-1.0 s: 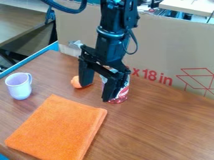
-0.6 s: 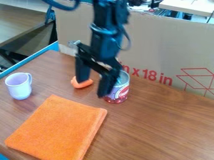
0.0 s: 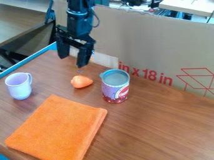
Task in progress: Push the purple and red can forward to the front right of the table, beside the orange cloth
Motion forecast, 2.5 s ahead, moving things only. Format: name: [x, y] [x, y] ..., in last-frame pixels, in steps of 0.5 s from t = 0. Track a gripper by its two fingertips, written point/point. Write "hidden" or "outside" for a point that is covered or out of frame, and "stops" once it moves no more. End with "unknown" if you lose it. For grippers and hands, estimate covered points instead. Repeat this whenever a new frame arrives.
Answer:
purple and red can: [115, 86] [115, 86] [119, 90] [130, 103] [157, 127] [161, 134]
robot gripper: [62, 58]/[80, 67] [72, 60]/[89, 69] [83, 72]/[99, 81] [99, 84]/[117, 94] [130, 105]/[154, 115] [142, 112]/[166, 124]

